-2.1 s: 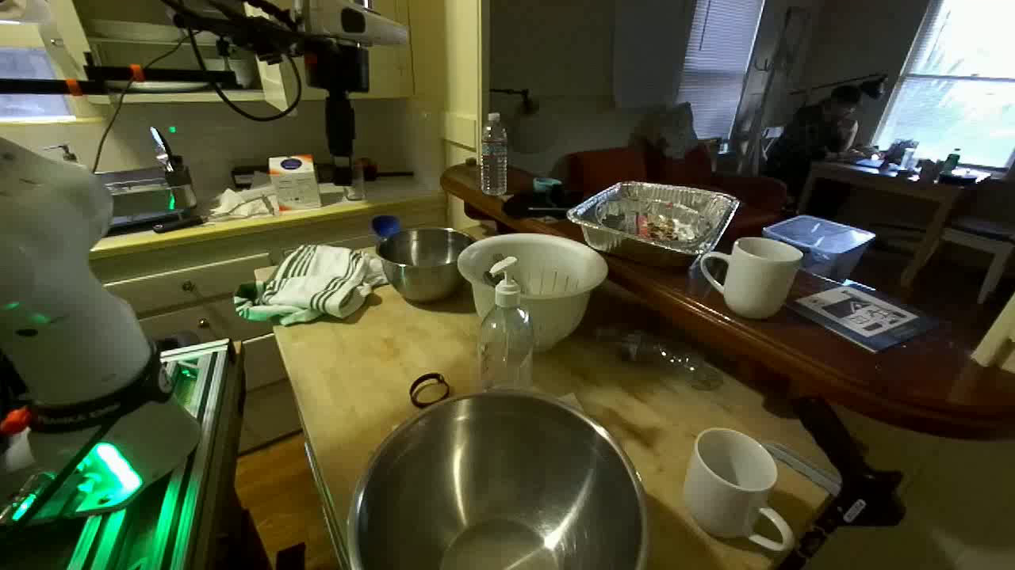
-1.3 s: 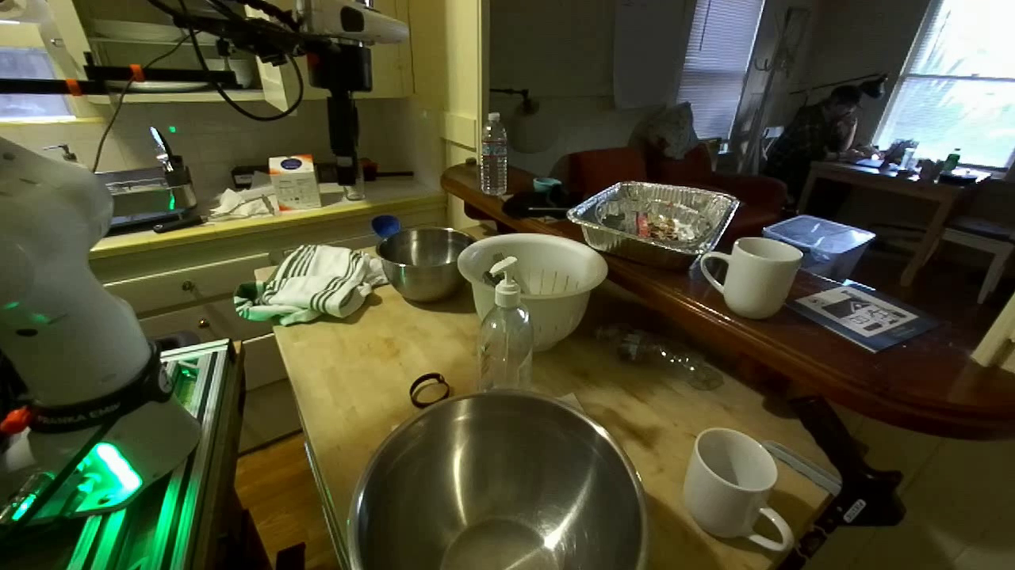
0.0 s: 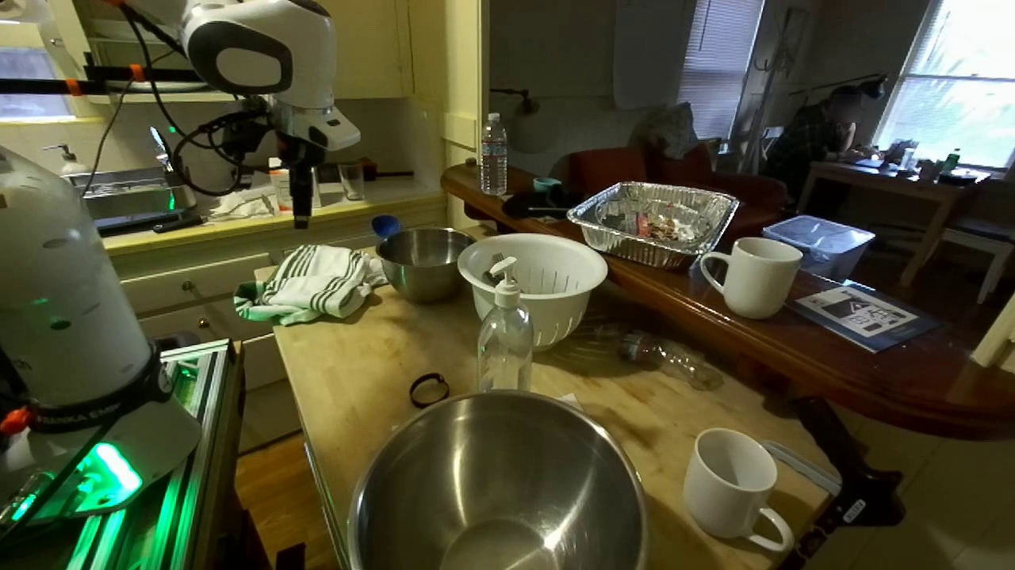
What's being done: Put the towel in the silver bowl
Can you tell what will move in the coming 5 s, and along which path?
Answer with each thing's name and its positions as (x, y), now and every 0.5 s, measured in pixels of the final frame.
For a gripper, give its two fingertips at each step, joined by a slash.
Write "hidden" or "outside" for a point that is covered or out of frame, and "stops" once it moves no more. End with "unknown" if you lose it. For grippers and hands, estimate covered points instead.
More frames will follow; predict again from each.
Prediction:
white towel with green stripes: (312, 283) (312, 283) (312, 283) (312, 284) (313, 286) (316, 285) (323, 277) (326, 248) (331, 210) (344, 183) (374, 174)
gripper: (302, 228)/(299, 201) (319, 225)/(315, 200) (314, 252)/(308, 228) (319, 286)/(311, 262) (324, 303)/(314, 278) (328, 300)/(323, 288) (339, 277)/(337, 273) (334, 231)/(329, 228) (327, 190)/(321, 187) (337, 161)/(331, 159) (363, 154)/(359, 152)

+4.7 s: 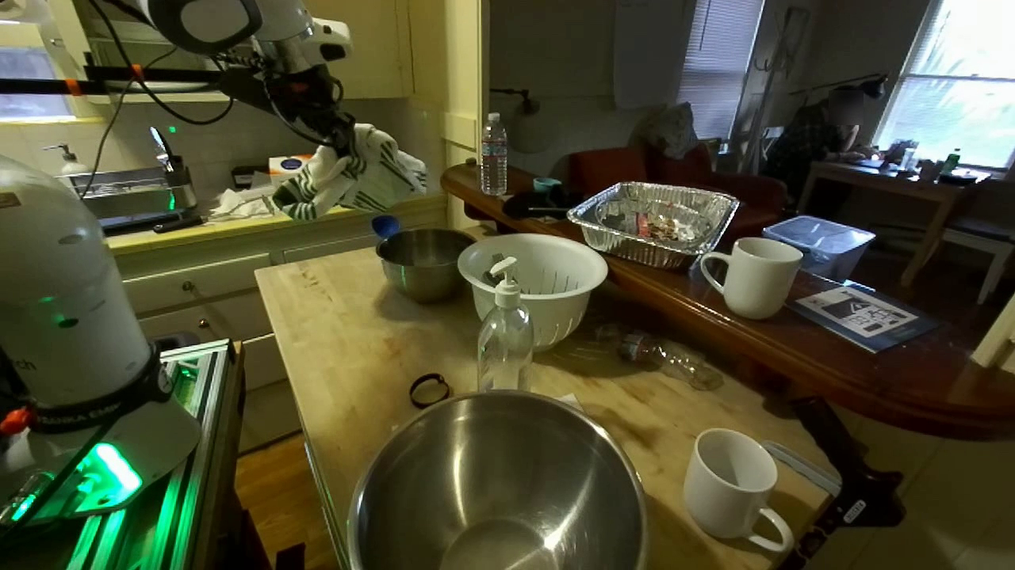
white towel with green stripes: (352, 174) (393, 174) (417, 203) (420, 222) (419, 236) (425, 239) (425, 240) (425, 242) (423, 242) stops
gripper: (344, 156)/(339, 153) (384, 153)/(379, 151) (409, 180)/(405, 177) (413, 202)/(409, 198) (411, 232)/(408, 229) (416, 264)/(414, 260) (417, 280)/(415, 276) (416, 286)/(414, 283) (407, 268)/(400, 255) (390, 229)/(379, 211) (386, 216)/(366, 200)

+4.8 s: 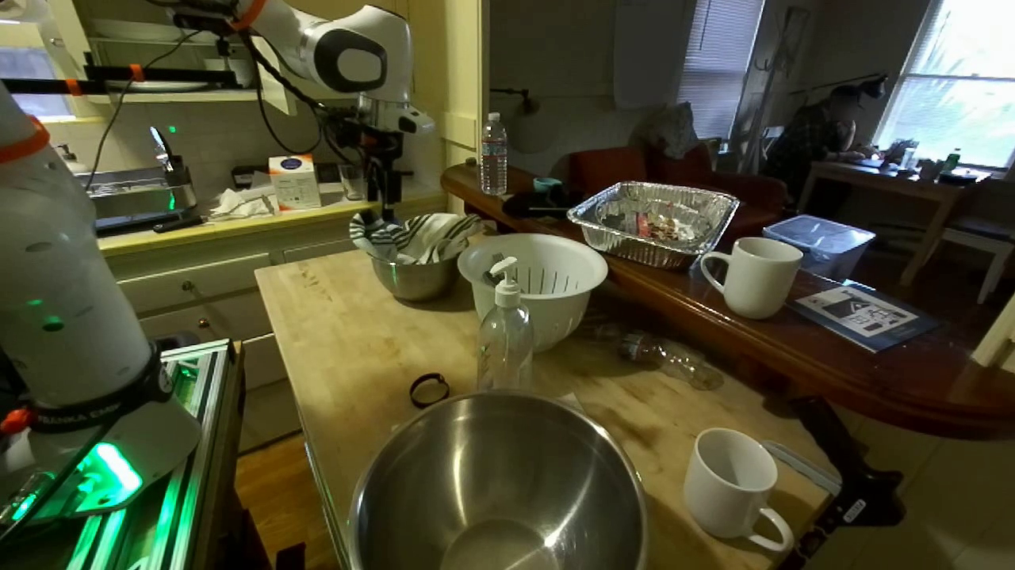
gripper: (388, 219)/(373, 202) (385, 217)/(361, 202) (374, 217)/(362, 209) (365, 213)/(364, 213) (381, 220)/(381, 220) (416, 250)/(415, 250) (426, 271)/(425, 271) (426, 277)/(422, 275) (419, 237)/(405, 229) (420, 201)/(399, 192) (426, 196)/(401, 187)

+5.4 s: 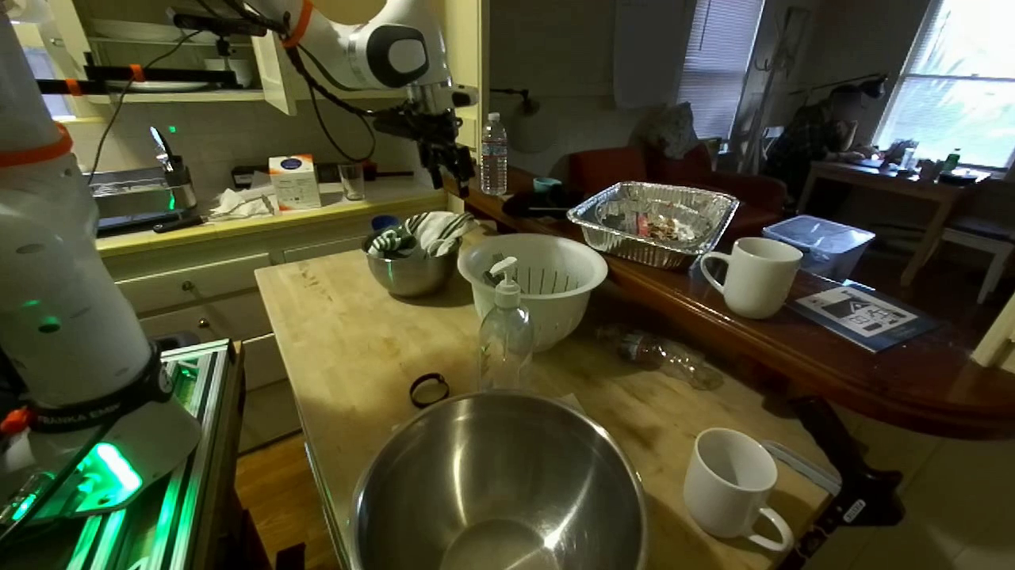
gripper: (465, 197)/(441, 189) (480, 210)/(457, 201) (477, 214)/(454, 202) (471, 223)/(449, 209) (464, 221)/(455, 216) (458, 207)/(457, 206) (396, 195)/(394, 194) (397, 241)/(396, 240) (421, 255)/(420, 254) (423, 278)/(422, 277) (436, 262)/(428, 256)

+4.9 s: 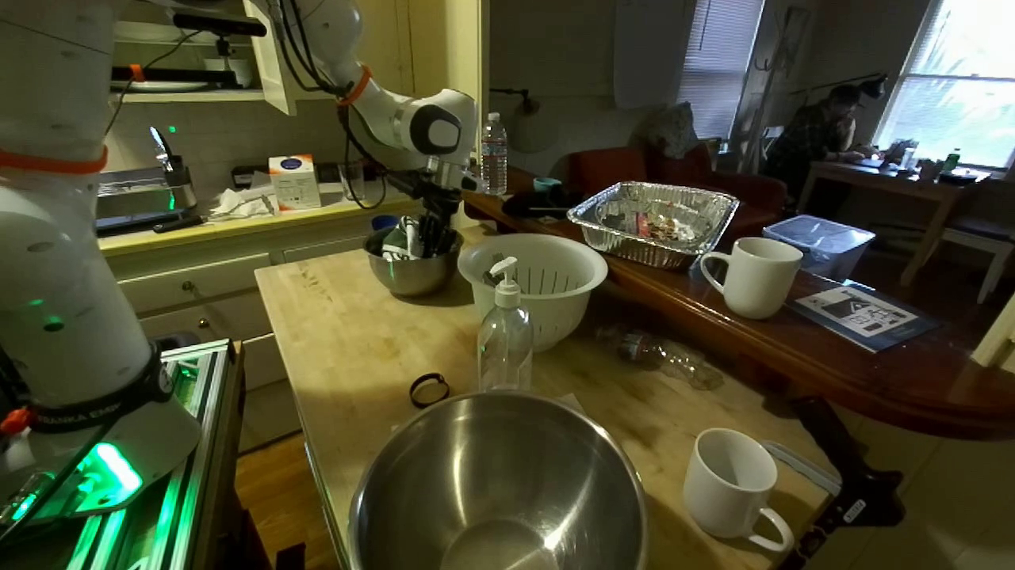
gripper: (434, 267)/(427, 262) (439, 210)/(420, 201) (434, 202)/(410, 193) (430, 215)/(403, 205) (429, 227)/(403, 217) (428, 252)/(403, 241) (435, 272)/(411, 262) (431, 263)/(407, 254) (413, 239)/(385, 231) (413, 226)/(384, 223) (420, 238)/(393, 233)

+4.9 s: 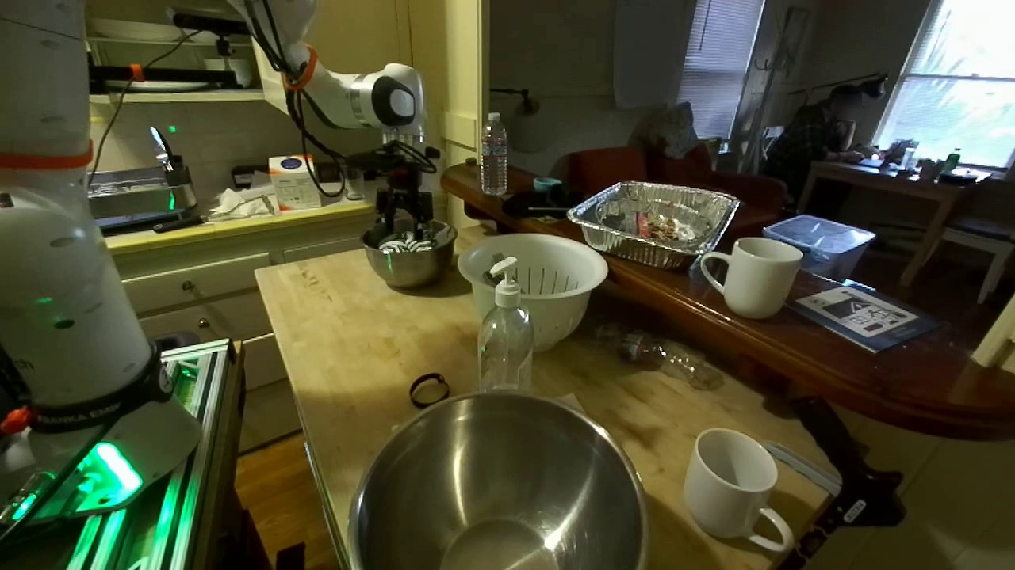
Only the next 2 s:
gripper: (419, 239)/(392, 234) (422, 245)/(395, 239) (418, 264)/(390, 256) (420, 270)/(392, 261) (412, 241)/(381, 234)

